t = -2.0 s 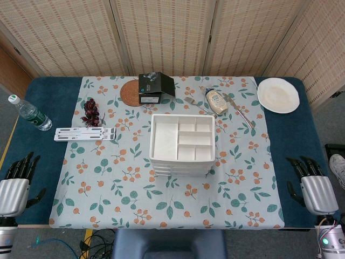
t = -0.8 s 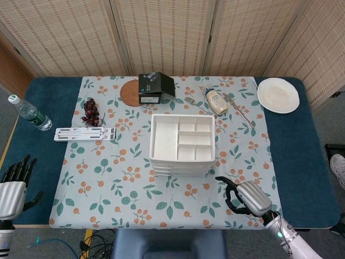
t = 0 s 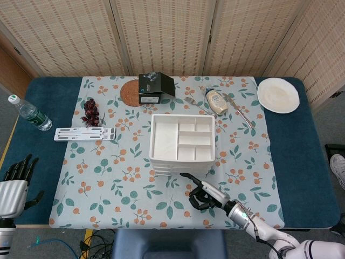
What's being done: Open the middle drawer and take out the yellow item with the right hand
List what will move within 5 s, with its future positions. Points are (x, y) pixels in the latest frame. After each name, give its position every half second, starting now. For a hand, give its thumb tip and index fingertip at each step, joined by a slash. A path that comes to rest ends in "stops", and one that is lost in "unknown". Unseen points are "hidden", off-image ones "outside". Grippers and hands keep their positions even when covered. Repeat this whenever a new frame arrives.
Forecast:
clear plastic drawer: (181, 154) (181, 154) (180, 153) (179, 156) (179, 158) (179, 158) (179, 158) (179, 158) (179, 158) (179, 162) (179, 173)
small yellow packet: hidden hidden hidden hidden (181, 161) (181, 161) (181, 161) (181, 161) (181, 161) (181, 166) (182, 179)
left robot hand: (43, 191)/(38, 158) (43, 191)/(38, 158) (44, 191)/(38, 158) (44, 191)/(39, 159) (44, 192)/(39, 159) (45, 192)/(41, 159) (47, 191)/(43, 158) (50, 191)/(47, 158) (51, 191)/(49, 158) stops
right robot hand: (190, 196)/(180, 174) (183, 188)/(174, 167) (178, 186)/(169, 167) (178, 188)/(168, 170) (180, 193)/(169, 174) (184, 196)/(174, 176) (195, 203)/(183, 183) (209, 202)/(195, 176) (207, 196)/(194, 171) (206, 196)/(191, 177) (207, 203)/(193, 190)

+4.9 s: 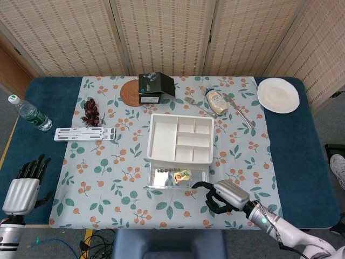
clear plastic drawer: (179, 171) (179, 180) stops
small yellow packet: (182, 176) (183, 189) stops
metal bead chain: (168, 170) (169, 187) (169, 188) (168, 188) (168, 188) (168, 188) (168, 188) (168, 188) (168, 188) (170, 188) (175, 188)
left robot hand: (53, 191)/(50, 158) (53, 191)/(50, 158) (51, 191)/(49, 158) (50, 192)/(46, 158) (48, 193)/(44, 159) (47, 193)/(42, 160) stops
right robot hand: (206, 201)/(192, 187) (208, 209)/(194, 197) (209, 210)/(192, 193) (198, 205)/(177, 187) (185, 194)/(161, 178) (180, 189)/(156, 178) (180, 189)/(160, 183) (182, 190)/(163, 184) (181, 190)/(162, 186) (181, 190)/(164, 187) (179, 189)/(168, 187)

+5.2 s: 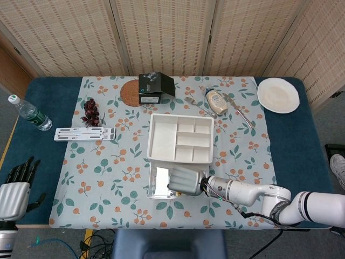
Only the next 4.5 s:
small yellow packet: (180, 190) (180, 189) (181, 188) (208, 186) (227, 188) (226, 188) (217, 191) (216, 195) stops
left robot hand: (45, 193)/(40, 160) (46, 193)/(41, 160) (47, 192)/(43, 159) (51, 190)/(48, 157) (53, 190)/(50, 157) (53, 190)/(50, 157) (53, 191)/(50, 158) (53, 190)/(50, 157) (54, 188)/(51, 155) (56, 187)/(53, 154)
right robot hand: (179, 188)/(170, 187) (180, 186)/(172, 184) (183, 183)/(175, 179) (212, 182)/(205, 177) (231, 186)/(226, 182) (229, 186)/(225, 182) (226, 187)/(219, 181) (233, 182)/(224, 174) (259, 175)/(254, 168) (282, 175)/(278, 165)

